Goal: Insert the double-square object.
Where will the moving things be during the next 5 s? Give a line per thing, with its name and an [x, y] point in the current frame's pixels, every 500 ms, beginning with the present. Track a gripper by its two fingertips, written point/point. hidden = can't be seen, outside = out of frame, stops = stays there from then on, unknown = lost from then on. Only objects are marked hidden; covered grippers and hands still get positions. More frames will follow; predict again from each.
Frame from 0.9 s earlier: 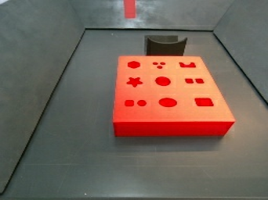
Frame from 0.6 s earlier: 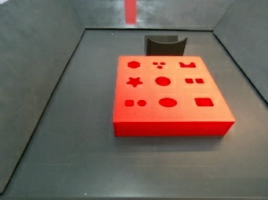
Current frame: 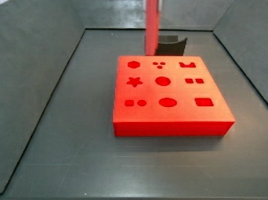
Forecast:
red two-pronged double-square peg: [152, 24] [169, 32] [175, 35] [183, 38] [191, 43] [196, 43] [198, 50] [199, 53] [202, 54] [203, 58] [202, 63]
gripper: [165, 12]/[143, 11] [181, 23]/[161, 20] [185, 28]/[168, 24] [191, 32]/[176, 27] [198, 38]/[185, 31] [201, 38]/[192, 31] [204, 46]/[196, 38] [203, 50]/[198, 41] [206, 51]/[201, 42] [210, 56]/[204, 47] [206, 59]/[201, 50]

